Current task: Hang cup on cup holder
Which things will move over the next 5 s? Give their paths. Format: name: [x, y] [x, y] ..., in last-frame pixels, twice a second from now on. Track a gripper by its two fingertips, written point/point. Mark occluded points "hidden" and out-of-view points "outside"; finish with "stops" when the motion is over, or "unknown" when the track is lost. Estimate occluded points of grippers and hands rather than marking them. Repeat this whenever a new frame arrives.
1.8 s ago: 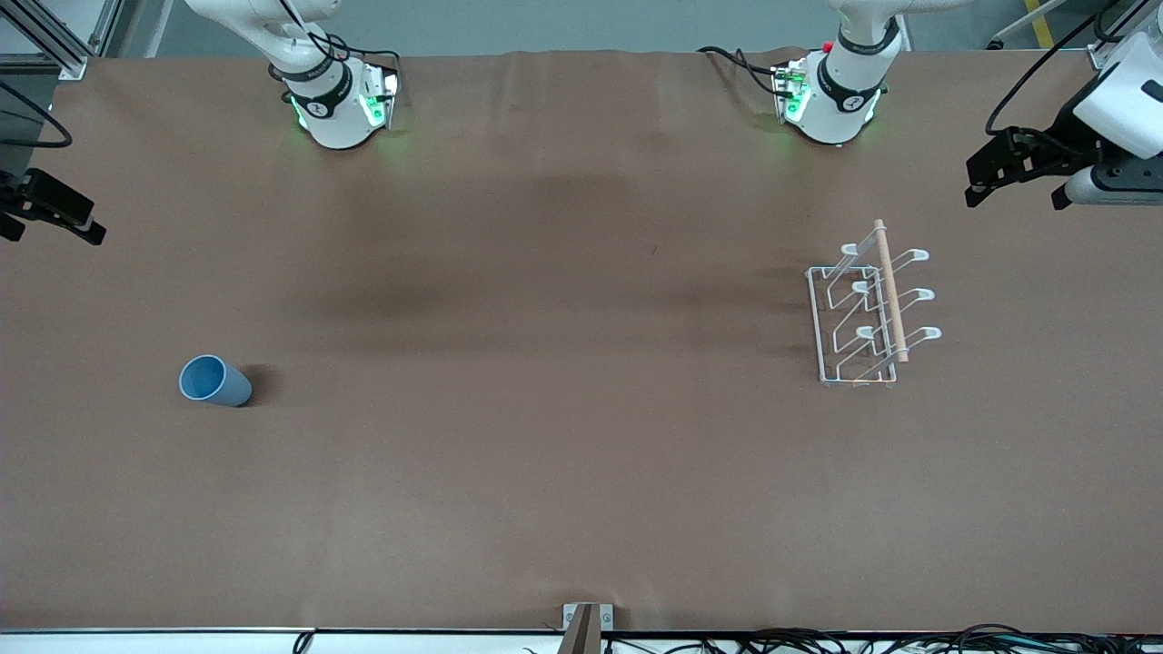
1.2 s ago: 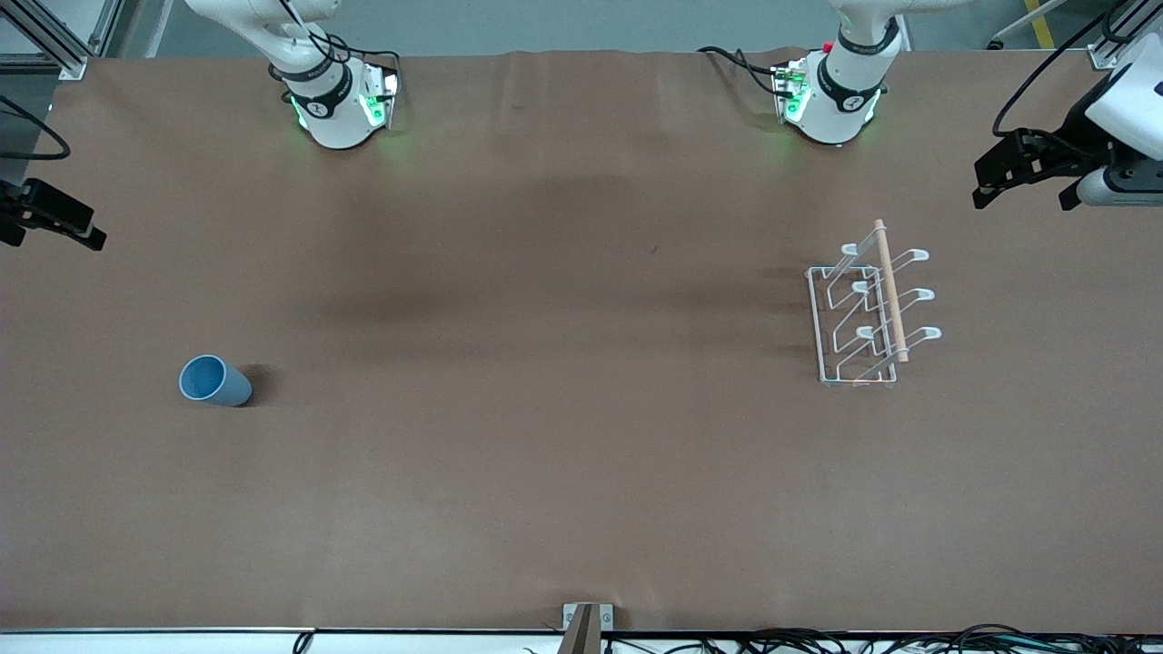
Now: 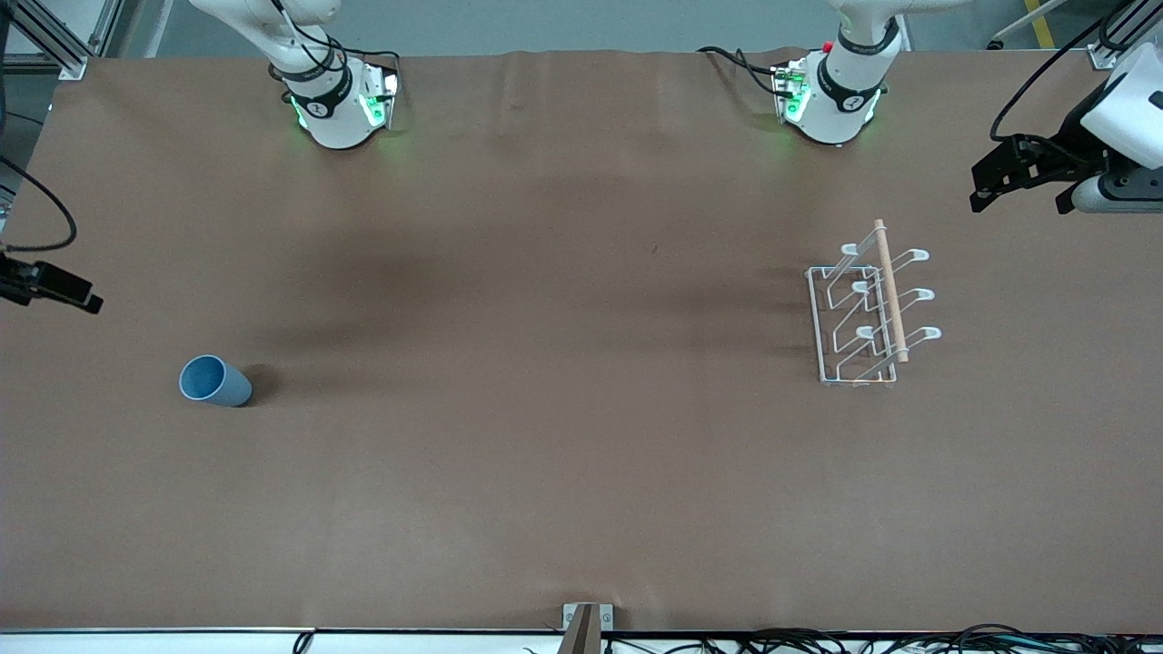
blue cup: [214, 381] [214, 381] [216, 381] [216, 381] [204, 387] [248, 377] [344, 347] [448, 313] [530, 286] [549, 282] [558, 280]
robot's left gripper: [976, 207]/[1056, 208] [973, 208]/[1052, 210] [973, 209]/[1053, 210] [973, 209]/[1053, 210] [971, 211]/[1050, 213] [970, 212]/[1049, 214] [948, 211]/[1027, 216] [795, 237]/[868, 261] [696, 259]/[762, 293] [612, 235]/[673, 279] [559, 245]/[612, 290]
robot's right gripper: [32, 299]/[95, 307] [88, 350]/[141, 357] [138, 375]/[185, 381] [179, 377]/[211, 381] [189, 386]/[191, 386] [200, 382]/[203, 382] [349, 344]/[350, 344] [461, 301]/[462, 301] [526, 286]/[527, 286] [544, 272]/[544, 272] [545, 278]/[546, 278]

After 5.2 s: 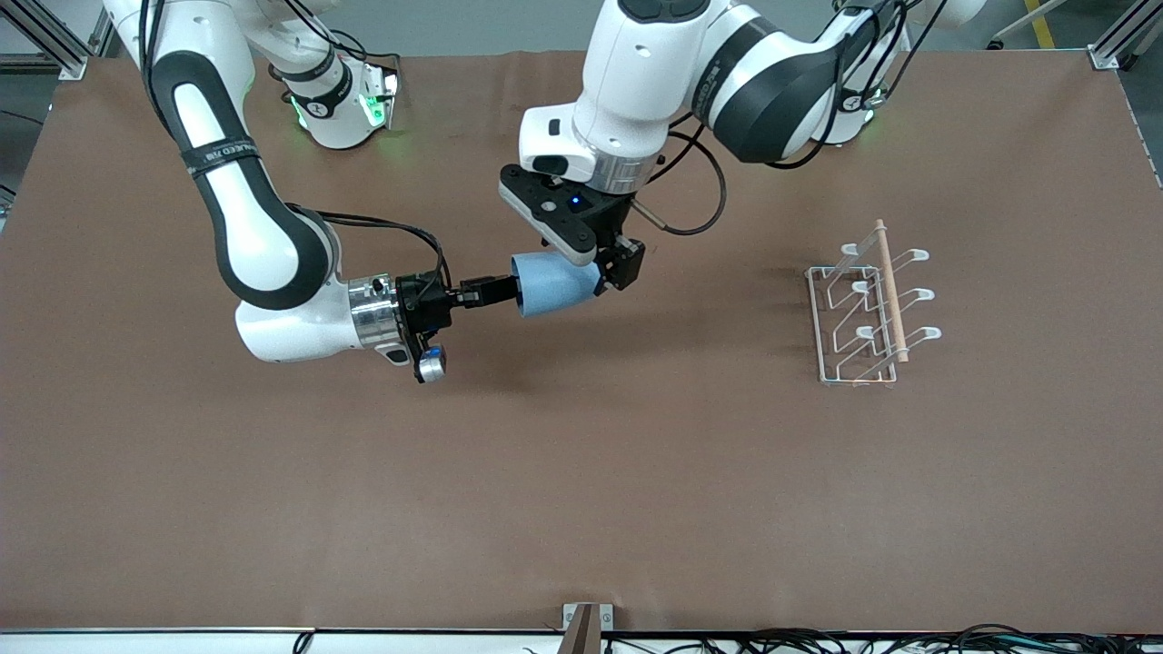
blue cup: [558, 280] [558, 280] [555, 284] [573, 293] [651, 309] [751, 306] [835, 290] [856, 299] [874, 309] [878, 316] [854, 335]
robot's left gripper: [548, 245]/[596, 291] [545, 258]/[586, 305] [552, 267]/[582, 308] [574, 274]/[602, 312] [655, 287]/[686, 320] [763, 279]/[788, 316] [844, 269]/[863, 309] [884, 278]/[901, 318] [898, 290]/[912, 330] [898, 297]/[913, 335] [885, 299]/[909, 340]
robot's right gripper: [545, 278]/[545, 278] [545, 277]/[545, 278] [544, 280]/[544, 280] [531, 279]/[536, 281] [419, 325]/[436, 328] [311, 331]/[340, 331] [293, 332]/[342, 329] [174, 325]/[237, 330] [83, 291]/[150, 302] [72, 290]/[141, 300] [37, 272]/[108, 283]

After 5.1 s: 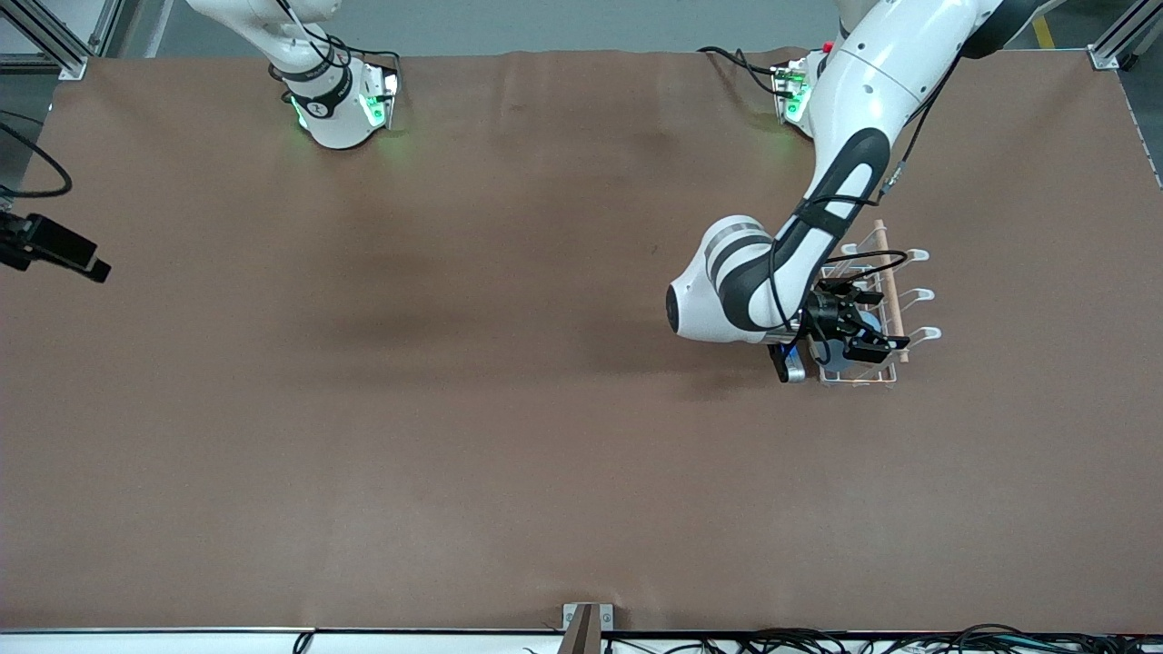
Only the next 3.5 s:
robot's left gripper: [885, 299]/[909, 341] [876, 300]/[924, 331] [880, 298]/[954, 310] [928, 250]/[1023, 247] [962, 253]/[1049, 249] [991, 229]/[1074, 221] [980, 212]/[1058, 205] [973, 204]/[1052, 200]
robot's right gripper: [33, 264]/[104, 275] [40, 231]/[110, 241] stops

